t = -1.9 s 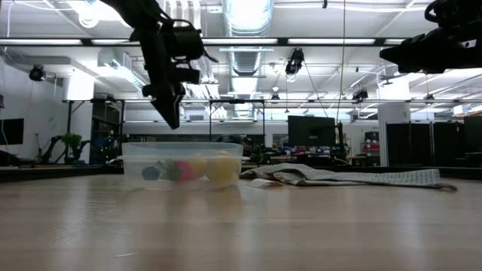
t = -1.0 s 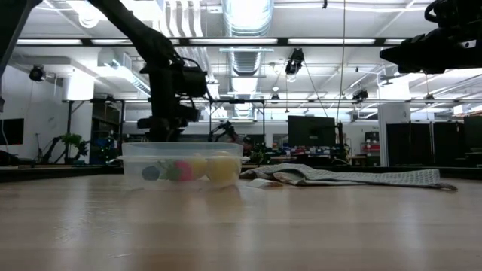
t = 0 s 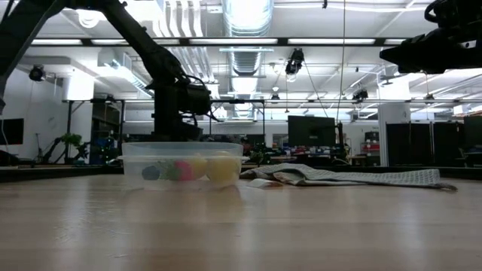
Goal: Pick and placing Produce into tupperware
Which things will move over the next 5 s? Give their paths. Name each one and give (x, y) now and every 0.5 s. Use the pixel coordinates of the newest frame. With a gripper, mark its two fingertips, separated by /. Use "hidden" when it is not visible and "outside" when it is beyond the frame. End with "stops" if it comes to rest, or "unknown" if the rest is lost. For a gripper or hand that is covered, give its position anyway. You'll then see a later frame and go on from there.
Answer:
dark red berry: hidden hidden hidden hidden hidden hidden (180, 139) (188, 117) (186, 115) (172, 140) (161, 163)
robot's left gripper: (173, 169)/(166, 173) (178, 167)/(172, 171) (177, 168)/(171, 172) (178, 168)/(174, 171) (175, 171)/(173, 172) (175, 168)/(174, 168) (179, 142)/(179, 143) (191, 114)/(191, 114) (191, 110)/(190, 110) (177, 135)/(176, 135) (168, 162)/(167, 163)

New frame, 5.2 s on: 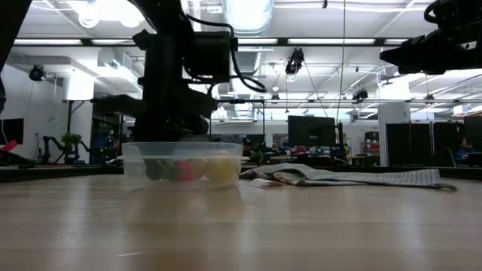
robot's left gripper: (163, 171)/(162, 171) (164, 170)/(158, 171) (161, 168)/(150, 168) (169, 146)/(158, 145) (191, 133)/(182, 135) (206, 133)/(197, 136) (202, 149)/(196, 153) (204, 161)/(198, 166) (206, 167)/(200, 172) stops

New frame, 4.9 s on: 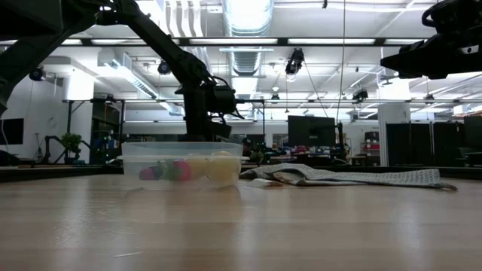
pink toy fruit: hidden hidden hidden (210, 131) (209, 109) (193, 132) (189, 150) (189, 160) (190, 171) stops
robot's left gripper: (206, 167)/(200, 171) (206, 168)/(205, 169) (203, 167)/(202, 168) (217, 123)/(215, 124) (212, 103)/(210, 103) (199, 129)/(195, 129) (192, 147)/(188, 147) (196, 149)/(190, 148) (200, 149)/(188, 148) (216, 117)/(203, 115) outside

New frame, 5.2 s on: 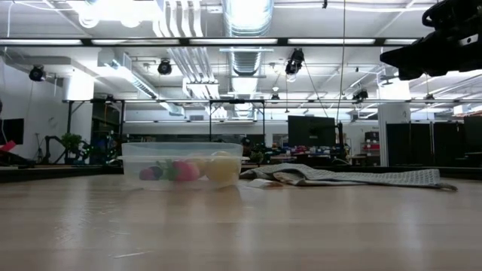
robot's left gripper: outside outside (103, 20)/(103, 20) (115, 47)/(115, 47) (120, 70)/(120, 70) (121, 73)/(121, 73) (120, 76)/(120, 76) (114, 69)/(114, 69) stops
robot's right gripper: (380, 60)/(380, 60) (380, 61)/(380, 61) (380, 61)/(380, 61) (380, 66)/(380, 66) stops

